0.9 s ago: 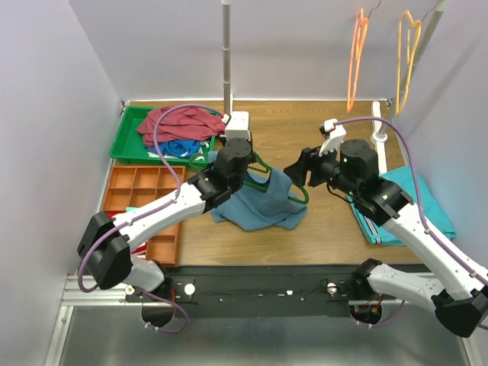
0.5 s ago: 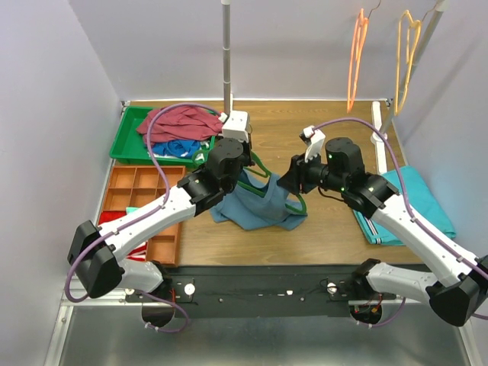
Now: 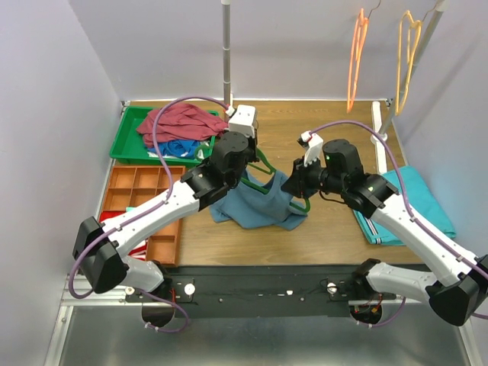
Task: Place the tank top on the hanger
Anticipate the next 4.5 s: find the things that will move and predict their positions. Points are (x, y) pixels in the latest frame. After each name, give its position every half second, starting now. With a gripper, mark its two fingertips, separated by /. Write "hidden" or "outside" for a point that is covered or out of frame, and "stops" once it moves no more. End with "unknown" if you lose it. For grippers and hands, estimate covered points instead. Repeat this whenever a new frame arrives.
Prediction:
blue tank top: (256, 197) (258, 193) (261, 172) (271, 134) (273, 98) (265, 96) stops
green hanger: (255, 171) (265, 160) (280, 130) (286, 80) (284, 50) (269, 50) (263, 51) (268, 52) stops
robot's left gripper: (254, 135)/(254, 135) (248, 128)/(272, 132) (229, 132)/(257, 134) (197, 143)/(223, 145) (187, 153)/(213, 157) (188, 154)/(214, 157) (189, 156)/(215, 159) (191, 167)/(217, 170) (201, 182)/(226, 185) (208, 201)/(232, 203)
robot's right gripper: (282, 187)/(284, 186) (291, 181)/(291, 181) (302, 154)/(302, 154) (299, 100)/(299, 100) (293, 75)/(293, 75) (276, 72)/(276, 72) (272, 71)/(272, 71) (260, 79)/(278, 80) (287, 122)/(308, 123) (291, 191)/(311, 192)

